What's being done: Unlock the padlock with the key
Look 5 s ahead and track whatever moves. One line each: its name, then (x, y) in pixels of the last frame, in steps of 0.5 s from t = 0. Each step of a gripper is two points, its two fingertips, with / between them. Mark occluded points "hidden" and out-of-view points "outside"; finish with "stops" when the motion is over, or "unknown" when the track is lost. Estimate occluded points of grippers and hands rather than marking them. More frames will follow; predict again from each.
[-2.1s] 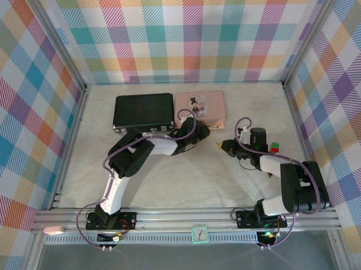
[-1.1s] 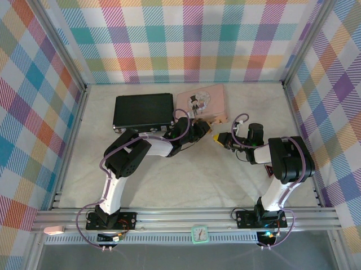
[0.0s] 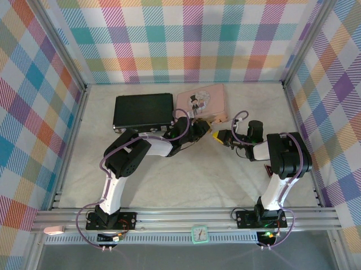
robot's right gripper: (213, 135)/(213, 135) (213, 134)/(213, 134) (213, 133)/(213, 133) (212, 130)/(212, 130) (212, 131)/(212, 131) (214, 132)/(214, 132) (214, 133)/(214, 133) (212, 131)/(212, 131) (212, 130)/(212, 130) (209, 130)/(209, 130) (207, 131)/(207, 131)

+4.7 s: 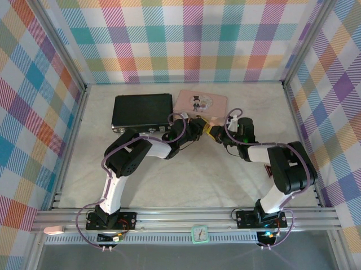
pink tin case with cartoon print: (200, 107) (203, 109) (206, 112) (209, 114) stops
robot's left gripper: (207, 123)/(208, 122) (209, 124)/(209, 123) (211, 132)/(212, 131) (208, 139)/(211, 136) (198, 133)/(203, 128) (195, 127)/(199, 122) (204, 127)/(205, 124) (205, 128)/(205, 128) (202, 124)/(203, 124) stops
robot's right gripper: (207, 131)/(207, 131) (208, 132)/(208, 132) (218, 135)/(218, 135) (214, 139)/(214, 139) (207, 136)/(207, 136) (203, 137)/(203, 137) (202, 136)/(202, 136) (202, 135)/(202, 135) (204, 131)/(207, 133) (202, 131)/(206, 134) (204, 129)/(205, 130)

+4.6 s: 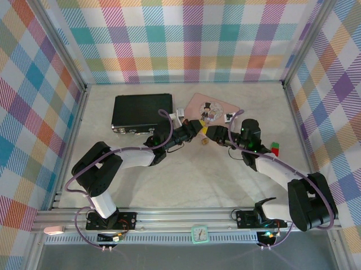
robot's left gripper: (205, 123)/(205, 123) (204, 123)/(204, 123) (203, 123)/(203, 123) (204, 123)/(204, 123) (198, 128)/(202, 123) (193, 146)/(201, 143) (201, 142)/(211, 140) (201, 140)/(209, 139) (204, 139)/(207, 139) (207, 139)/(209, 138) (211, 135)/(212, 134)
robot's right gripper: (203, 130)/(206, 132) (204, 129)/(205, 129) (204, 131)/(205, 132) (204, 129)/(205, 130) (205, 133)/(206, 133) (215, 140)/(215, 140) (218, 138)/(218, 138) (219, 140)/(219, 140) (220, 139)/(220, 140) (218, 147)/(218, 147) (218, 149)/(218, 150)

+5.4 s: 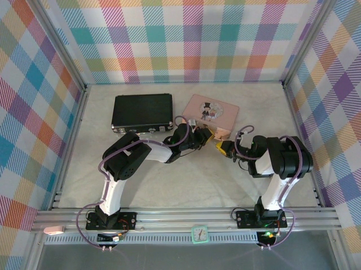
robot's right gripper: (217, 145)/(217, 145) (218, 141)/(218, 141) (218, 141)/(218, 141) (216, 141)/(216, 141) (216, 138)/(216, 138) stops

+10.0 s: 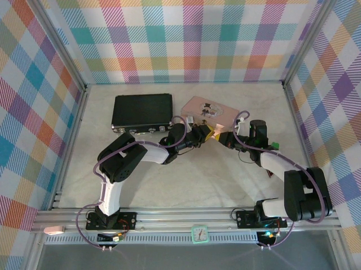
robot's left gripper: (213, 131)/(213, 130) (212, 130)/(213, 128) (213, 128)/(213, 127) (216, 130)/(216, 129) (216, 129)/(216, 128) (216, 130)/(217, 128) (216, 129)/(216, 127) (217, 125)/(218, 125) (219, 125)/(219, 124) (211, 138)/(212, 137) (209, 143)/(210, 142)
robot's right gripper: (216, 137)/(216, 137) (213, 133)/(213, 133) (215, 133)/(215, 133) (220, 130)/(224, 136) (220, 136)/(223, 140) (217, 133)/(219, 136) (218, 133)/(218, 133) (221, 130)/(221, 130) (221, 130)/(221, 130) (221, 131)/(223, 137) (226, 140)/(232, 145)

